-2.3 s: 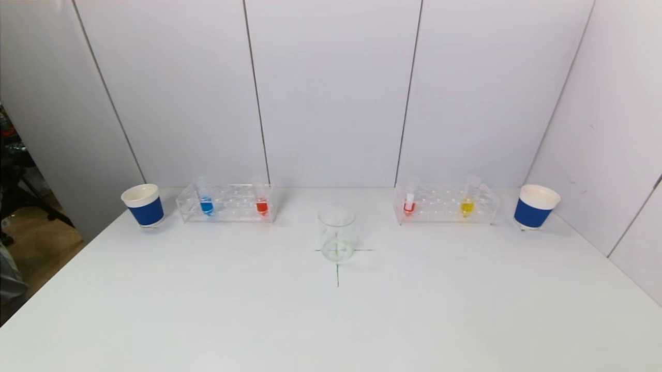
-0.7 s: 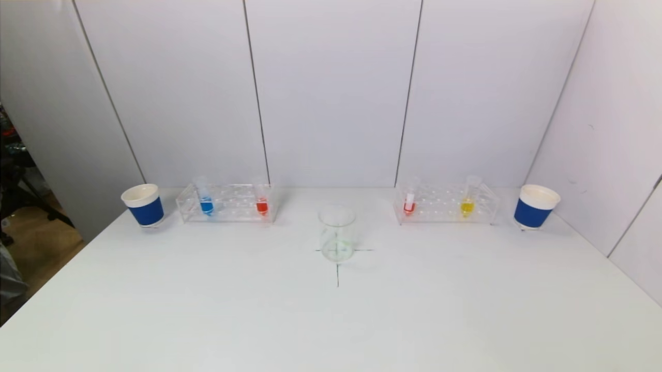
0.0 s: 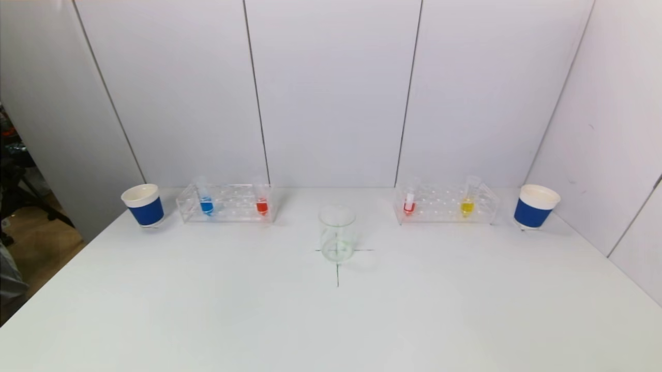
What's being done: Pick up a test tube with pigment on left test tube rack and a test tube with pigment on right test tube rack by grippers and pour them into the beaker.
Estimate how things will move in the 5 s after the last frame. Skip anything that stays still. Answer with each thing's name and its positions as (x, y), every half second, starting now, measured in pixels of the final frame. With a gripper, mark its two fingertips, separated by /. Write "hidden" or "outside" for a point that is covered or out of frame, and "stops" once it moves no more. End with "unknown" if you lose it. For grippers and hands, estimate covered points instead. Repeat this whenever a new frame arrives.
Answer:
robot's left gripper: outside outside/(50, 142) (64, 136)/(129, 143) (120, 160)/(171, 165) (148, 182)/(192, 184) (160, 194)/(200, 195) (168, 192)/(206, 192) (173, 189)/(211, 189) (176, 182)/(213, 183) stops

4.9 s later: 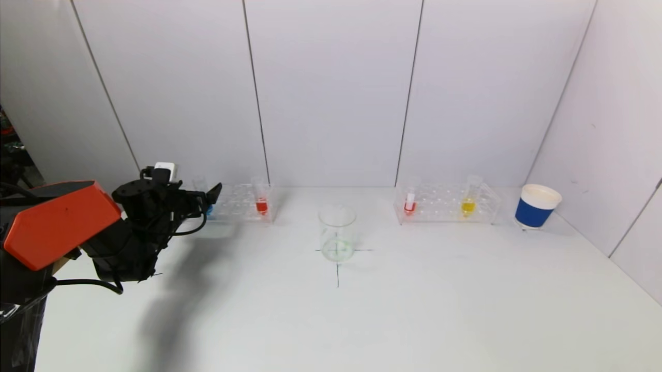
test tube with blue pigment: (205, 196) (205, 196) (205, 196) (205, 196) (205, 196) (206, 196) (204, 193) (201, 185) (207, 145) (213, 105) (262, 105)
robot's left gripper: (179, 180)/(216, 181) (182, 180)/(218, 181) (181, 178)/(217, 180) (181, 178)/(217, 179) (189, 177)/(209, 178) (195, 177)/(203, 178) (195, 177)/(203, 177) (191, 166)/(200, 167) (181, 126)/(190, 126) (198, 71)/(208, 72) (265, 74)/(274, 78)

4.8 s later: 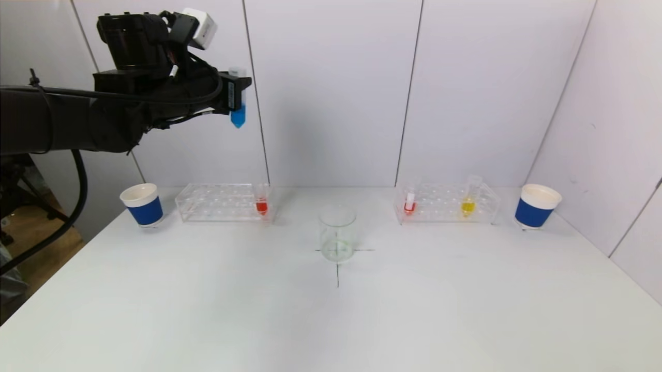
test tube with blue pigment: (238, 97) (291, 121) (310, 149) (315, 155) (314, 159) (313, 164) (312, 167) stops
robot's left gripper: (236, 68)/(246, 71) (302, 96)/(310, 102) (324, 128)/(330, 136) (334, 139)/(338, 148) (334, 148)/(336, 158) (332, 154)/(333, 165) (332, 158)/(332, 168) (332, 164)/(331, 174) stops

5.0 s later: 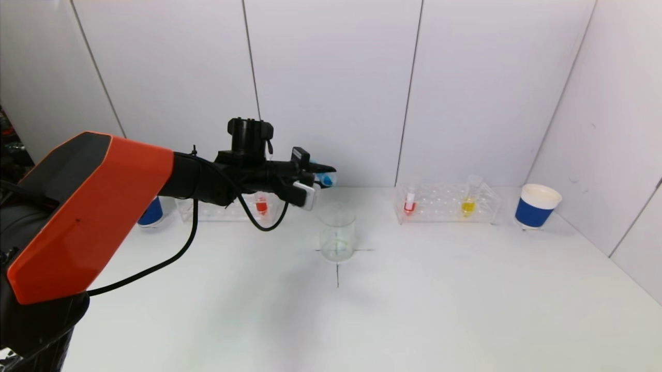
test tube with blue pigment: (312, 173) (312, 172) (314, 171) (318, 170) (318, 168) (318, 166) (318, 167) (315, 160) (301, 133) (287, 107) (236, 85)
robot's left gripper: (333, 166)/(331, 176) (332, 165)/(330, 174) (334, 166)/(331, 175) (338, 165)/(334, 173) (337, 163)/(334, 171) (338, 162)/(334, 170) (339, 162)/(335, 170) (339, 163)/(335, 171) (341, 139)/(339, 149) (310, 84)/(315, 95) (249, 49)/(260, 57)

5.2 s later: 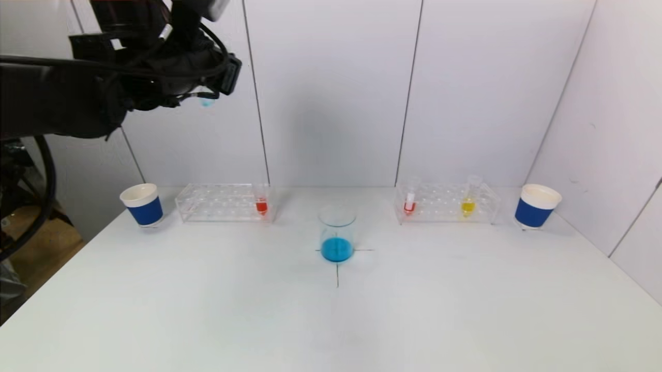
test tube with blue pigment: (214, 76) (127, 81) (85, 112) (84, 139) (105, 158) (125, 171) (133, 178) (137, 183) (137, 185) (137, 187) (141, 193)
robot's left gripper: (212, 39)/(224, 46) (114, 33)/(130, 36) (61, 79)/(78, 79) (63, 106)/(78, 104) (93, 134)/(105, 132) (114, 148)/(125, 147) (125, 156)/(135, 154) (127, 162)/(137, 160) (126, 164)/(136, 163) (124, 164)/(136, 163) (111, 166)/(148, 161)

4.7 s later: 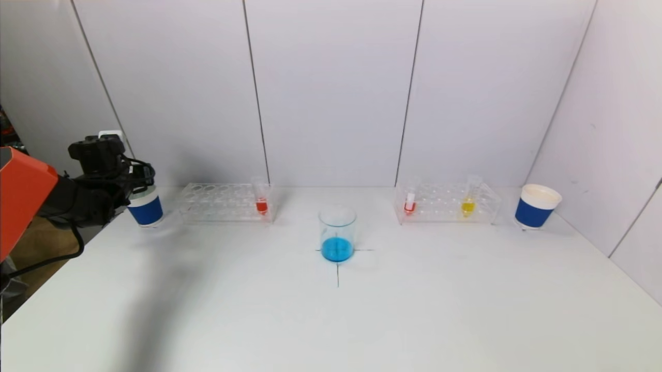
test tube with blue pigment: (137, 187) (145, 198) stops
robot's left gripper: (120, 166)/(140, 163) (106, 164)/(150, 159) (100, 144)/(147, 140) (73, 111)/(131, 110) (17, 136)/(92, 140) outside outside outside outside outside outside

